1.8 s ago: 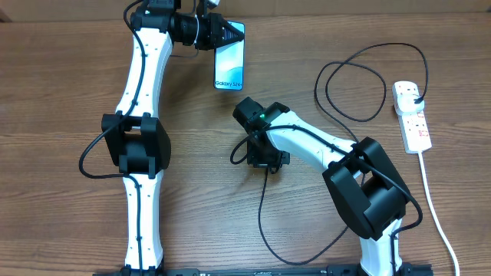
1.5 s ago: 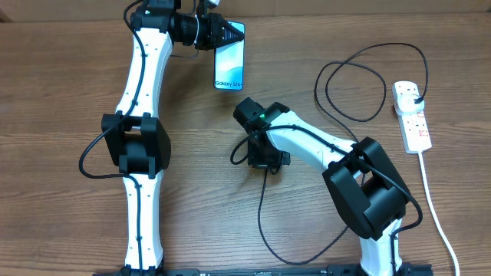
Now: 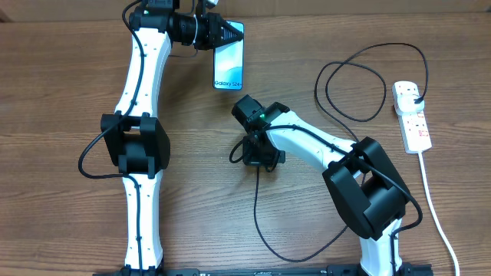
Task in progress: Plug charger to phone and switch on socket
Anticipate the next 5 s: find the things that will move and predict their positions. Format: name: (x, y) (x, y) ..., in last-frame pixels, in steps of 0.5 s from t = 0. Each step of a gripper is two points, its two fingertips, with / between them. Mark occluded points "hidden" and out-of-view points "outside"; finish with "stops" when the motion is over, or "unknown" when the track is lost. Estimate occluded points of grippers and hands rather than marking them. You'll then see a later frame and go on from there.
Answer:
Galaxy smartphone with blue screen: (229, 56) (225, 55) (227, 47) (231, 33) (227, 11) (225, 2) (230, 2) (239, 2) (244, 3) stops
black charger cable plug: (259, 159) (264, 117) (260, 98) (254, 79) (253, 50) (251, 42) (248, 44) (248, 44) (250, 43) stops
robot's left gripper: (240, 35)/(240, 35) (238, 34)/(238, 34) (238, 26)/(238, 26) (243, 10)/(243, 10) outside outside outside outside outside outside outside
robot's right gripper: (260, 163)/(260, 163) (261, 128)/(261, 128) (259, 102)/(259, 102) (253, 88)/(253, 88) (253, 52)/(253, 52) (252, 50)/(252, 50) (247, 53)/(247, 53) (247, 53)/(247, 53) (250, 51)/(250, 51) stops

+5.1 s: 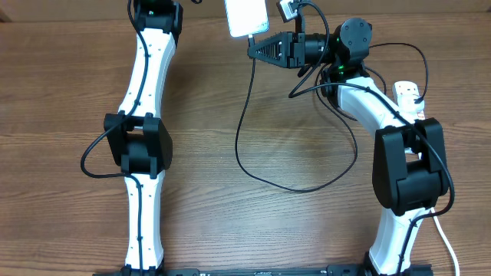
Galaxy smartphone with blue screen: (245, 3) (249, 5) (251, 7) (255, 15) (231, 16) (219, 15) (224, 30) (244, 74) (247, 104) (247, 112) (249, 109)
black charger cable plug: (252, 41) (253, 44) (255, 46) (255, 56) (230, 58) (220, 56) (227, 71) (241, 111) (243, 135) (244, 141) (250, 137)
robot's left gripper: outside outside outside outside outside outside (234, 1)/(234, 0) (255, 63)/(256, 62) (256, 88)/(257, 88) (254, 97)/(254, 97) (255, 92)/(255, 92)
robot's right gripper: (250, 51)/(250, 51) (250, 53)/(250, 53) (253, 54)/(253, 54) (261, 46)/(258, 44) (277, 43)/(273, 41) (284, 54)/(289, 71) (277, 84)/(296, 97) (280, 97)/(304, 108) (285, 104)/(311, 114) (288, 108)/(314, 118) (288, 108)/(315, 118)

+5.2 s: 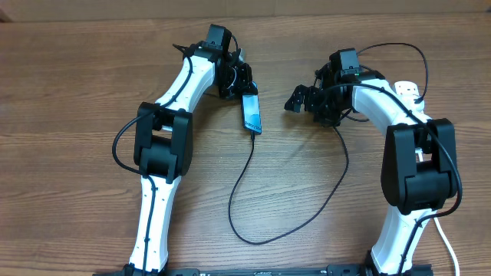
robot's left gripper: (255, 92)/(256, 92) (254, 93)/(257, 91) (254, 93)/(258, 91) (253, 94)/(259, 91) (252, 96)/(261, 91) (249, 97)/(262, 91) (247, 98)/(262, 91) (246, 98)/(261, 91) (243, 99)/(261, 91) (239, 99)/(266, 87) (223, 109)/(253, 98)

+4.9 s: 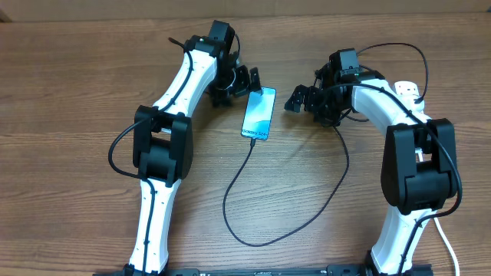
robot's left gripper: (231, 104)/(260, 92) (196, 91)/(235, 82) stops
robot's right gripper: (288, 108)/(315, 118) (288, 108)/(315, 118) (288, 108)/(315, 118) (288, 108)/(315, 118) (288, 108)/(315, 118) (288, 108)/(315, 118) (288, 108)/(315, 118) (279, 109)/(302, 121) (303, 59)/(336, 67) (438, 30)/(476, 55) outside

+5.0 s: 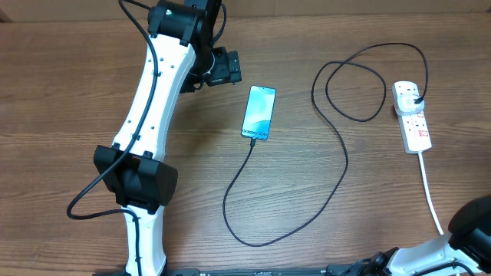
robot's right gripper: outside (433, 72)/(455, 93) (425, 86)/(448, 108) (415, 92)/(438, 114) (407, 89)/(432, 109) (405, 94)/(430, 114) (401, 96)/(425, 115) (400, 96)/(424, 114) (396, 94)/(420, 110) stops

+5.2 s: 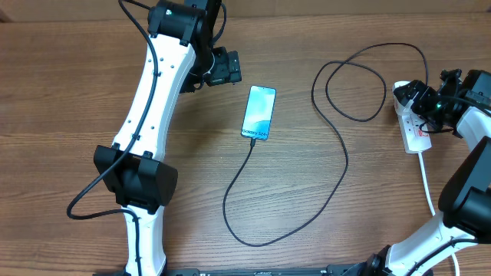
robot's right gripper: (395, 92)/(418, 110) (395, 92)/(418, 110) (397, 92)/(419, 110) (396, 92)/(419, 110) (398, 93)/(421, 111) (402, 94)/(428, 112) (397, 97)/(422, 114) (393, 94)/(418, 110) stops

